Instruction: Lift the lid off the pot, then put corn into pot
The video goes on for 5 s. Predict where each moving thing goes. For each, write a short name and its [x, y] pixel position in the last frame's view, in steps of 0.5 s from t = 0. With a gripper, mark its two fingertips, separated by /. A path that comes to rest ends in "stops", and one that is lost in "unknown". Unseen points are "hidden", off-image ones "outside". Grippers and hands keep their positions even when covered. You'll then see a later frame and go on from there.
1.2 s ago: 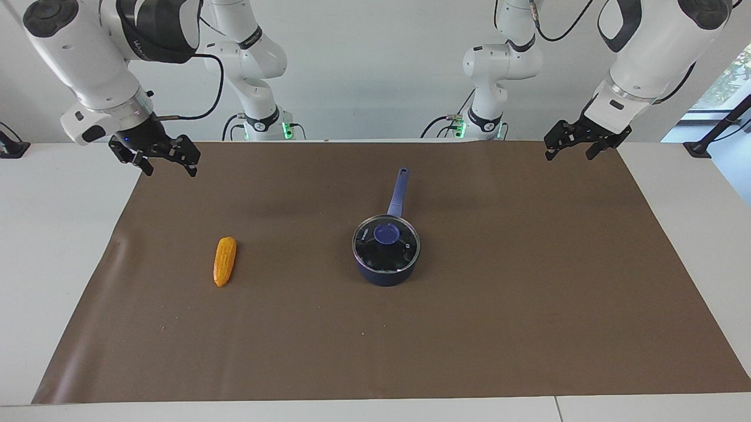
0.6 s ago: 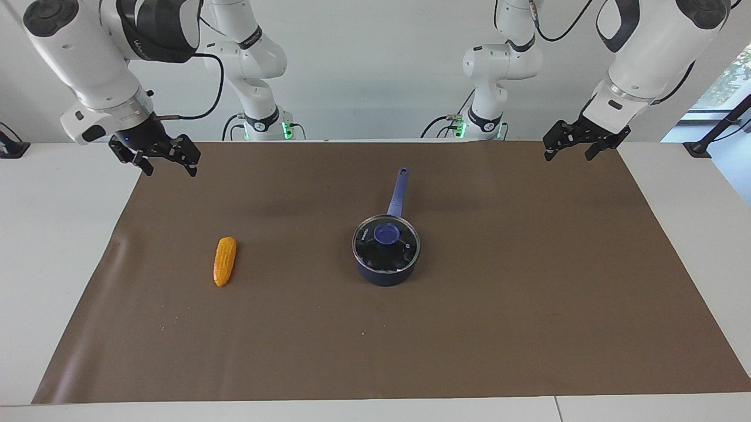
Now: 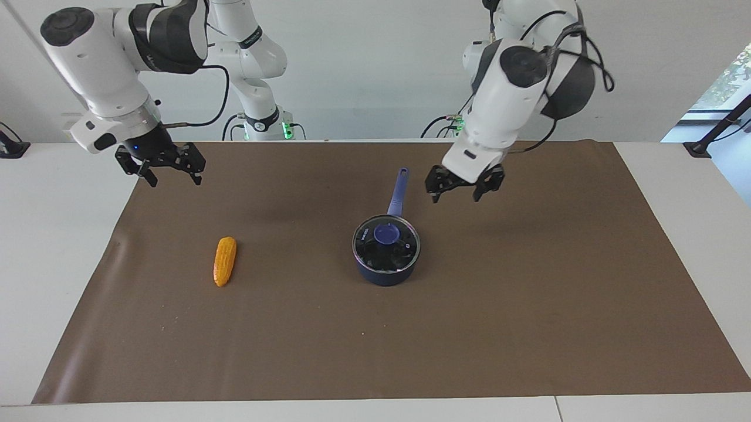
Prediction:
yellow corn cob: [224, 261] [224, 261] [224, 261] [224, 261] [224, 262] [223, 263] [251, 258] [257, 259] [345, 246] [377, 246] [383, 249]
glass lid with blue knob: [386, 243] [386, 243] [386, 243] [386, 243] [386, 243] [386, 243] [386, 243] [415, 227] [524, 227] [557, 237] [562, 248]
robot's left gripper: [438, 199]/[475, 198] [379, 230]/[416, 230] [368, 232]/[404, 233] [369, 235]/[404, 235] [369, 236]/[404, 237] [373, 238]/[400, 238] [374, 237]/[399, 238] [405, 217]/[431, 216] [527, 218]/[554, 217] [559, 239]/[581, 238] [559, 245]/[581, 243]
robot's right gripper: [156, 184]/[197, 182] [200, 230]/[235, 229] [210, 245]/[242, 244] [215, 246]/[242, 246] [219, 248]/[233, 248] [225, 243]/[240, 242] [249, 240]/[265, 240] [251, 240]/[267, 240] [346, 226]/[362, 226] [377, 236]/[392, 237] [377, 235]/[391, 236]

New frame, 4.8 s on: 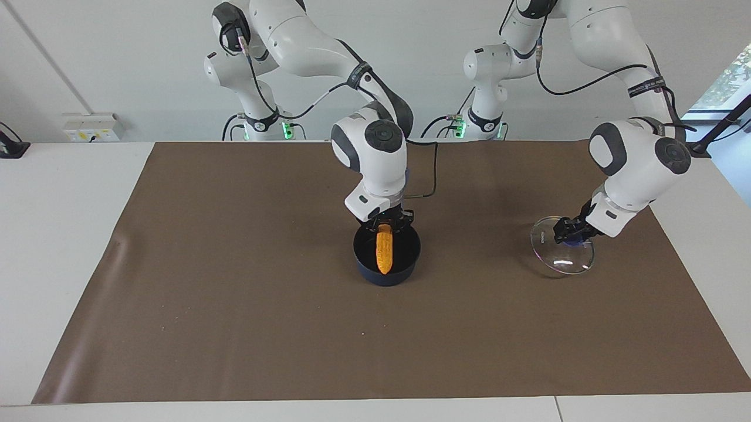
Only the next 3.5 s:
robot's left gripper: [560, 241]/[581, 240] [559, 248]/[581, 248] [559, 252]/[581, 253] [559, 249]/[593, 252] [567, 183]/[605, 184] [555, 166]/[592, 166] stops
robot's right gripper: [377, 236]/[392, 236] [375, 235]/[390, 236] [356, 234]/[391, 236] [244, 226]/[285, 226] [176, 173]/[220, 174] [155, 170]/[198, 168] stops

